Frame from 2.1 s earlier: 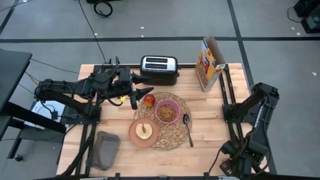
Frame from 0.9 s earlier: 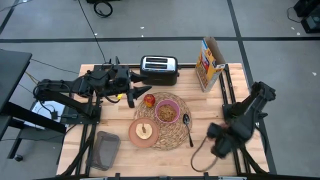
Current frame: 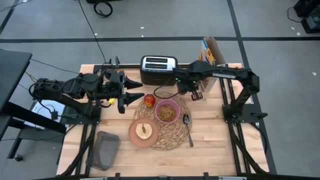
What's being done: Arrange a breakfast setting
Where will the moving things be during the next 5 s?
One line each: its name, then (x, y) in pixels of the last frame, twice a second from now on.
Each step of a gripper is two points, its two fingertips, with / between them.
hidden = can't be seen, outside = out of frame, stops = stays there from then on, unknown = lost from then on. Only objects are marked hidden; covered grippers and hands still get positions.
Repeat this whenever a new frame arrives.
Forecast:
robot's right gripper: (190, 89)/(190, 89) (188, 89)/(188, 88) (188, 91)/(187, 89) (184, 92)/(184, 91) (186, 92)/(185, 90) (190, 100)/(189, 96) (195, 133)/(193, 129) (193, 142)/(192, 138) (191, 128)/(191, 124) (185, 122)/(185, 118) (184, 116)/(185, 113)

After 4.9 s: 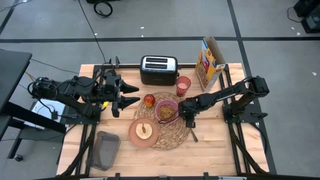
metal spoon: (190, 125) (189, 122) (191, 121) (193, 122) (193, 123) (193, 123) (189, 124) (185, 123) (182, 124) stops
robot's left gripper: (140, 90)/(140, 98) (140, 90)/(140, 98) (140, 90)/(140, 99) (140, 90)/(140, 99) (140, 91)/(140, 100) (140, 93)/(139, 102) (140, 93)/(139, 102) (140, 93)/(139, 102) (140, 91)/(139, 100) (140, 89)/(139, 98) (142, 80)/(144, 88)
robot's right gripper: (185, 119)/(185, 115) (184, 113)/(185, 109) (199, 124)/(199, 120) (189, 132)/(188, 128) (203, 122)/(204, 118) (201, 120)/(204, 117) (198, 116)/(199, 116) (191, 111)/(191, 111) (185, 111)/(185, 111) (183, 109)/(185, 107) (185, 122)/(186, 117)

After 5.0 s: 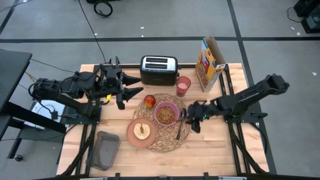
terracotta plate with bagel: (142, 133) (142, 133) (144, 134) (146, 135) stops
robot's left gripper: (142, 80)/(144, 88) (143, 79)/(144, 87) (143, 80)/(144, 88) (143, 80)/(144, 89) (142, 80)/(143, 89) (142, 81)/(144, 90) (139, 84)/(139, 93) (141, 87)/(141, 87) (139, 92)/(139, 93) (137, 90)/(137, 91) (128, 101)/(128, 101)
robot's right gripper: (185, 122)/(186, 117) (177, 138)/(177, 133) (178, 138)/(179, 133) (178, 135)/(179, 130) (183, 138)/(183, 133) (189, 136)/(189, 131) (183, 120)/(183, 115) (187, 104)/(187, 103) (201, 98)/(201, 98) (207, 97)/(207, 96) (211, 103)/(211, 102)

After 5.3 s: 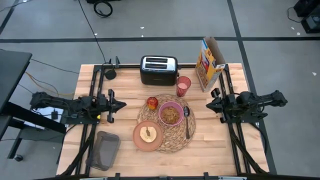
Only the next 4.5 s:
robot's right gripper: (206, 105)/(206, 105) (200, 101)/(200, 101) (196, 100)/(196, 100) stops

